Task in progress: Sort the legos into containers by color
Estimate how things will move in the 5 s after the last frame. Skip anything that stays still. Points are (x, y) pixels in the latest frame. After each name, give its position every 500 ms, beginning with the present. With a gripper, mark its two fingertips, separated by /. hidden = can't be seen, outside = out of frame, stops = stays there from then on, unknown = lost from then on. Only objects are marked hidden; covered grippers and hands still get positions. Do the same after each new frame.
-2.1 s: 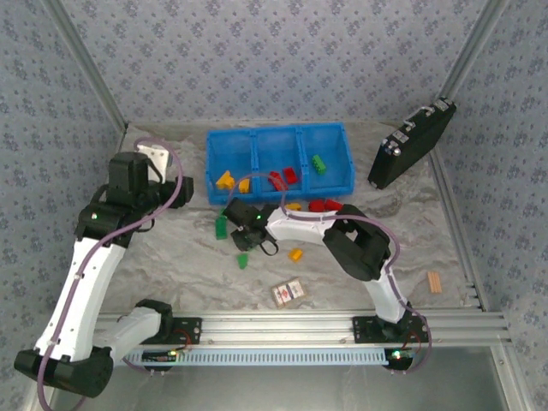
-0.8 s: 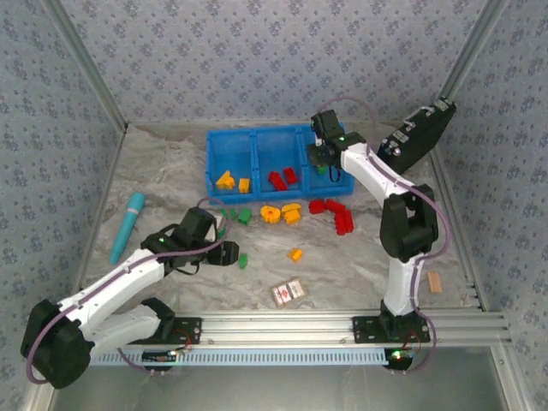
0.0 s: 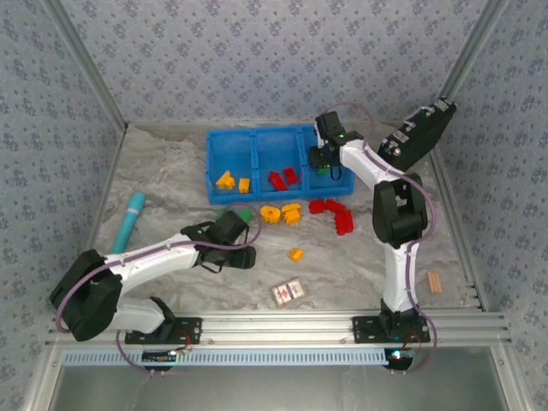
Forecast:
robot's left gripper: (231, 257)/(250, 259) (233, 258)/(250, 259) (235, 261)/(246, 262) (246, 250)/(255, 252) (296, 194)/(305, 196) (321, 177)/(329, 179) (327, 168)/(338, 171) (322, 164)/(334, 168) (296, 149)/(314, 157) (240, 167)/(261, 174) (208, 174)/(231, 179)
robot's right gripper: (316, 161)/(327, 159) (314, 160)/(329, 159) (319, 160)/(336, 158) (337, 165)/(356, 164) (355, 177)/(375, 179) (348, 205)/(365, 208) (328, 228)/(345, 229) (315, 256)/(331, 254) (308, 258)/(326, 255) (298, 255)/(316, 258) (289, 250)/(304, 255)

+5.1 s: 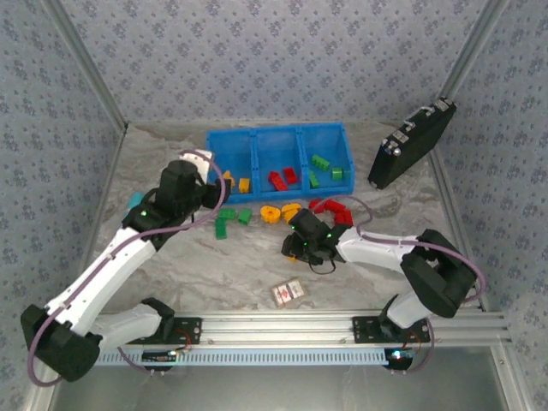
small yellow lego brick: (294, 255) hidden hidden hidden hidden (230, 191) stops
robot's left gripper: (201, 176)/(225, 180) (189, 180)/(214, 183) (159, 187)/(187, 188) (144, 213)/(174, 211) (166, 234)/(192, 230) (184, 250)/(207, 244) (194, 244)/(215, 238) (203, 238)/(222, 233) (211, 233)/(228, 228) (211, 232)/(223, 230) (223, 232)/(231, 232)
robot's right gripper: (287, 250)/(301, 255) (286, 251)/(294, 253) (271, 222)/(279, 223) (232, 171)/(239, 170) (233, 172)/(241, 170) (230, 173)/(241, 170) (241, 174)/(251, 169) (287, 173)/(299, 169) (311, 183)/(324, 179) (314, 182)/(328, 179) (341, 185)/(356, 183)

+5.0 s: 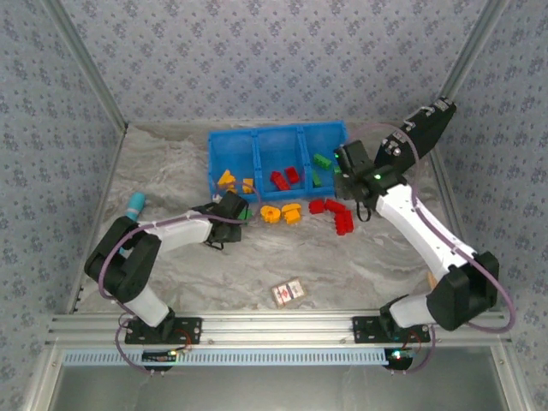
robot's left gripper: (223, 233)/(232, 233) (264, 172)/(272, 173) (316, 157)/(324, 159) (322, 165)/(330, 167) (319, 163)/(334, 167) (292, 154)/(310, 162) (244, 202)/(262, 211) (233, 206)/(251, 213) (234, 213)/(252, 219) (242, 211)/(256, 216) (247, 214)/(255, 216)
robot's right gripper: (342, 185)/(357, 184) (360, 210)/(374, 214) (356, 215)/(370, 220) (353, 215)/(367, 220) (352, 215)/(366, 220) (337, 211)/(352, 214) (316, 197)/(332, 196) (312, 197)/(333, 195) (313, 201)/(335, 198) (312, 203)/(334, 200) (312, 206)/(334, 202)

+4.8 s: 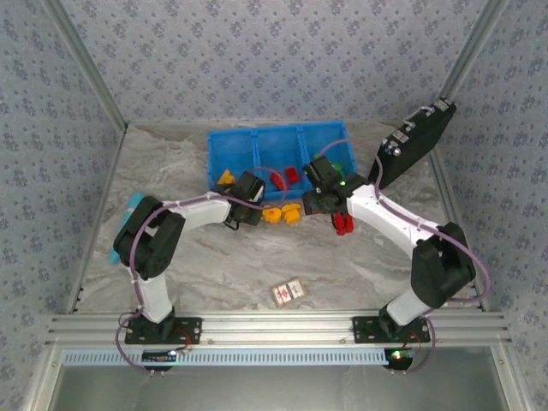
robot's left gripper: (247, 212)/(255, 215) (255, 206)/(262, 209) (303, 171)/(311, 175) (326, 171)/(333, 173) (328, 171)/(339, 174) (304, 167)/(316, 173) (232, 193)/(253, 201) (207, 211)/(238, 218) (207, 216)/(237, 218) (213, 219)/(239, 219) (218, 218)/(241, 218)
robot's right gripper: (312, 204)/(334, 201) (315, 210)/(337, 207) (334, 212)/(357, 213) (355, 214)/(378, 218) (357, 219)/(379, 223) (352, 217)/(374, 221) (334, 207)/(355, 210) (313, 207)/(335, 207) (311, 206)/(333, 205) (310, 207)/(331, 207) (308, 207)/(328, 207)

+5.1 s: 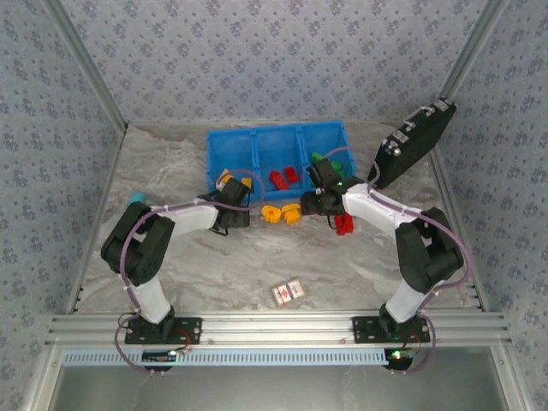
robot's left gripper: (219, 218)/(241, 217) (225, 216)/(240, 216) (234, 221)/(248, 222) (269, 192)/(283, 194) (309, 170)/(322, 174) (326, 150)/(342, 154) (322, 153)/(339, 159) (238, 127)/(265, 133) (153, 169)/(188, 170) (151, 195)/(187, 199) (158, 199)/(193, 204)
robot's right gripper: (308, 207)/(328, 207) (308, 207)/(328, 207) (312, 200)/(334, 201) (336, 214)/(359, 218) (344, 231)/(366, 234) (343, 238)/(364, 242) (335, 240)/(357, 241) (294, 234)/(313, 224) (254, 222)/(277, 207) (258, 226)/(280, 208) (261, 223)/(282, 205)

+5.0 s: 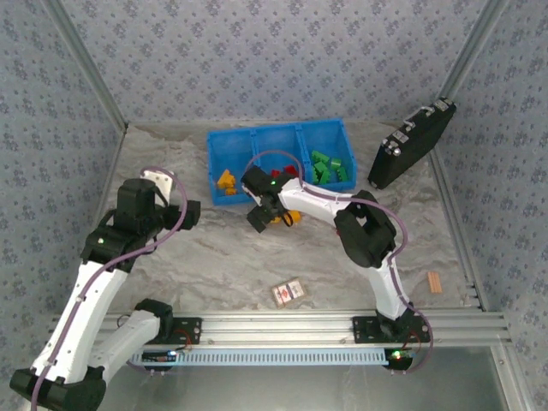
round yellow lego piece: (271, 214) (271, 215) (270, 218) hidden hidden hidden hidden (230, 187) stops
robot's left gripper: (158, 199)/(193, 203) (164, 197)/(198, 203) (166, 196)/(200, 201) (157, 201)/(191, 205) (146, 214)/(180, 212) (148, 212)/(181, 210) (149, 212)/(182, 210) (150, 212)/(183, 210) stops
robot's right gripper: (261, 222)/(282, 205) (262, 223)/(280, 208) (264, 222)/(275, 212) (264, 223)/(273, 215) (235, 191)/(245, 183) (231, 179)/(240, 172) (227, 181)/(241, 171) (248, 176)/(262, 166) (290, 217)/(309, 209) (287, 215)/(310, 208) (287, 221)/(304, 214)

